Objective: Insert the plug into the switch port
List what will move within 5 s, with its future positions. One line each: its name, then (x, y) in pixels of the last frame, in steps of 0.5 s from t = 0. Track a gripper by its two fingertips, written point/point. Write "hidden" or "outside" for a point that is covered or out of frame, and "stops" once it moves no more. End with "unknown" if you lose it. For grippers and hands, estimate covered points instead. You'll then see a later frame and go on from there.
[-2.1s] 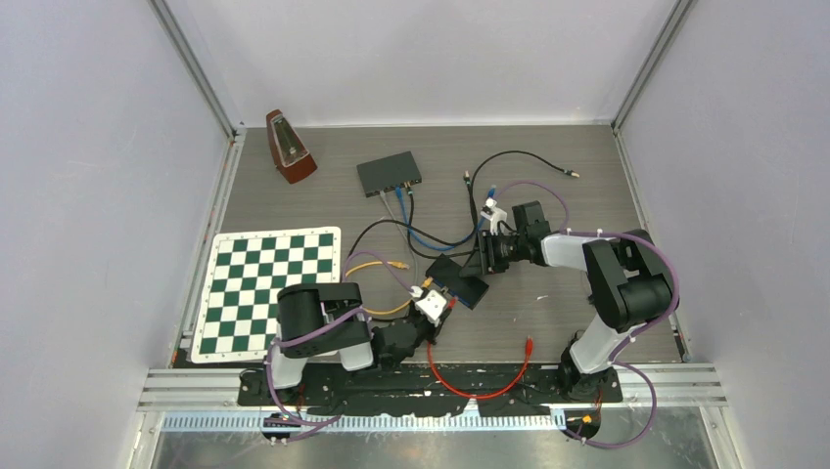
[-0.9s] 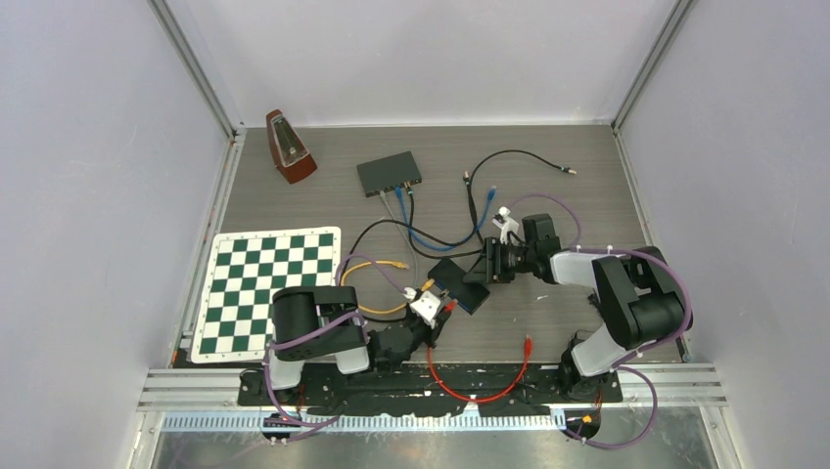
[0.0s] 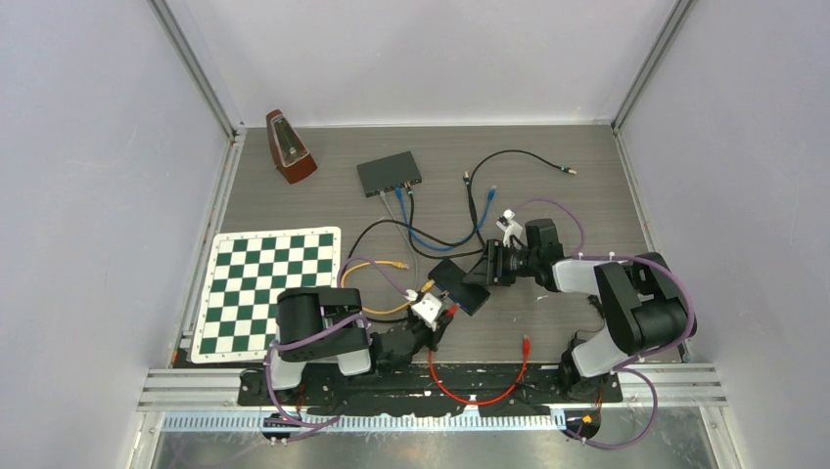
small black network switch: (459, 288) (460, 288) (460, 289) (461, 289) (463, 290) (463, 290) (460, 283) (455, 267) (452, 255) (446, 250) (443, 249)
red ethernet cable: (476, 361) (476, 362) (477, 363) (477, 364) (477, 365) (477, 365) (478, 360) (479, 349) (481, 338) (480, 328) (479, 325)
yellow ethernet cable: (384, 288) (384, 288) (385, 288) (386, 289) (386, 290) (386, 291) (386, 288) (382, 278) (380, 268) stops
blue ethernet cable: (445, 224) (445, 224) (445, 224) (445, 224) (445, 224) (445, 224) (446, 223) (446, 217) (444, 206) stops
long black cable: (410, 247) (410, 248) (411, 249) (412, 250) (412, 252) (412, 253) (412, 250) (408, 241) (404, 233) stops
robot's left gripper: (450, 310)/(453, 313) (453, 312)/(456, 314) (453, 311)/(456, 313) (455, 312)/(458, 314) (458, 312)/(461, 315) (461, 310)/(464, 313) (460, 305)/(463, 307) (450, 286)/(453, 288) (453, 270)/(456, 272) (441, 264)/(446, 266) (435, 269)/(457, 279)
robot's right gripper: (464, 280)/(473, 281) (464, 280)/(474, 282) (465, 282)/(474, 283) (468, 284)/(475, 285) (472, 287)/(478, 287) (470, 285)/(477, 285) (472, 280)/(479, 282) (460, 260)/(468, 262) (466, 238)/(479, 241) (496, 241)/(512, 244) (546, 260)/(573, 273)

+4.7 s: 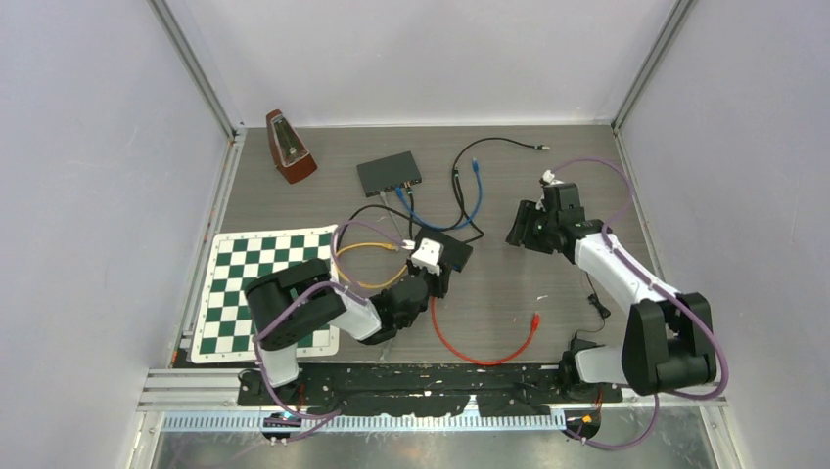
black power adapter with cord and plug: (595, 308) (595, 308) (595, 308) (595, 308) (595, 308) (595, 308) (595, 308) (595, 308) (596, 308) (596, 304) (565, 287)
robot's left gripper: (440, 258)/(451, 262) (428, 264)/(460, 282) (383, 250)/(422, 269) (332, 243)/(371, 268) (310, 244)/(347, 270) (299, 246)/(339, 269) (302, 248)/(340, 271) (298, 247)/(339, 268) (303, 244)/(342, 264) (301, 243)/(340, 262) (293, 245)/(333, 263)
robot's right gripper: (509, 240)/(526, 244) (562, 271)/(592, 291) (582, 294)/(612, 321) (576, 300)/(600, 329) (560, 289)/(584, 314) (515, 252)/(531, 262) (529, 254)/(544, 263) (584, 275)/(602, 303) (592, 294)/(604, 322) (582, 273)/(585, 279) (514, 263)/(518, 267)

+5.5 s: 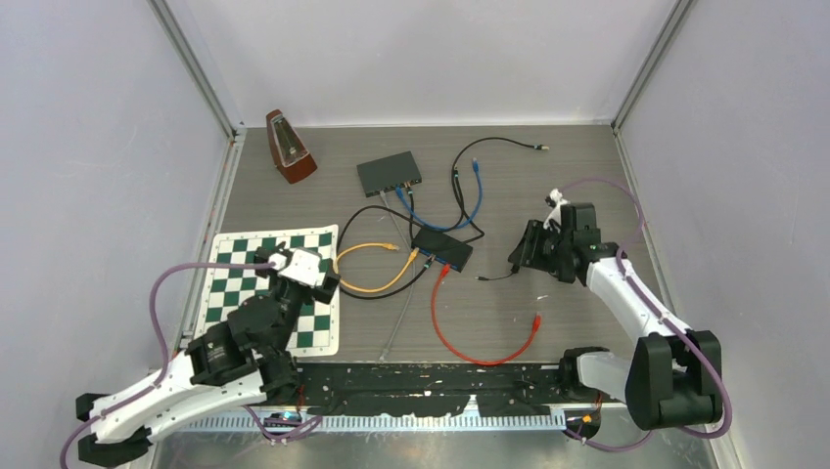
robot's left gripper: (288, 242)/(332, 258) (326, 236)/(363, 246) (351, 247)/(379, 243) (357, 249)/(381, 244) (367, 249)/(387, 243) (385, 256)/(403, 251) (394, 241)/(412, 237) (407, 234)/(424, 231) stops
robot's right gripper: (510, 259)/(522, 262) (490, 260)/(498, 250) (482, 277)/(484, 266) (482, 283)/(483, 274) (480, 275)/(480, 274) (472, 269)/(473, 268) stops

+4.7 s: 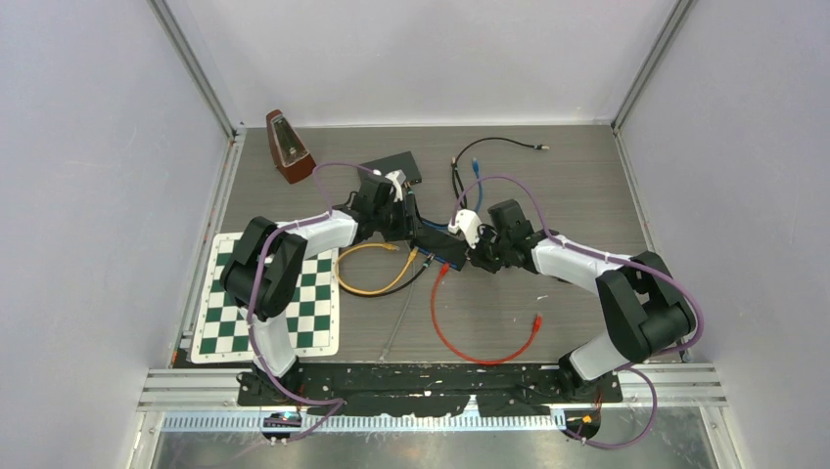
small black network switch: (441, 247) (441, 247) (441, 248) (439, 249) (434, 248) (425, 244) stops
red ethernet cable: (479, 324) (479, 324) (479, 324) (479, 324) (477, 323) (467, 317) (458, 314) stops
yellow ethernet cable: (375, 267) (375, 267) (375, 267) (374, 268) (371, 269) (364, 268) (359, 263) stops
robot's left gripper: (413, 236)/(428, 234) (414, 236)/(428, 234) (414, 237)/(428, 235) (414, 238)/(427, 235) (408, 237)/(422, 235) (396, 237)/(410, 236) (396, 233)/(409, 234) stops
robot's right gripper: (474, 262)/(474, 261) (473, 264)/(474, 264) (474, 263)/(474, 263) (472, 264)/(472, 263) (467, 263)/(467, 263) (452, 265)/(453, 264) stops

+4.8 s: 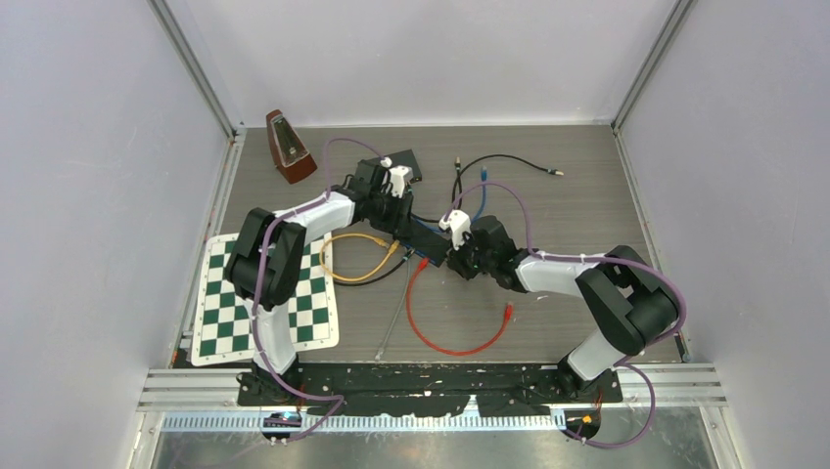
small black network switch: (424, 242) (424, 242) (424, 241) (425, 241) (427, 240) (429, 240) (432, 240) (437, 241) (444, 246) (452, 254) (455, 257)
red ethernet cable: (454, 314) (455, 314) (455, 314) (456, 314) (459, 314) (461, 315) (465, 315) (470, 316) (476, 321) (483, 327) (485, 329)
yellow ethernet cable: (359, 258) (360, 258) (361, 258) (361, 258) (363, 257) (364, 257) (366, 257) (369, 259) (373, 261) (378, 263) (380, 264)
robot's left gripper: (399, 230)/(412, 234) (400, 230)/(413, 234) (402, 229)/(415, 234) (403, 229)/(415, 233) (405, 229)/(415, 233) (410, 230)/(419, 234) (410, 231)/(420, 235) (412, 230)/(422, 234) (425, 238)/(435, 241) (424, 231)/(442, 237) (384, 192)/(418, 207)
robot's right gripper: (450, 263)/(450, 263) (452, 262)/(452, 261) (451, 261)/(451, 261) (450, 259)/(451, 259) (453, 258)/(454, 257) (454, 257)/(454, 256) (454, 256)/(454, 255) (458, 252)/(459, 252) (470, 255)/(484, 224) (475, 248)/(500, 217) (480, 242)/(513, 227)

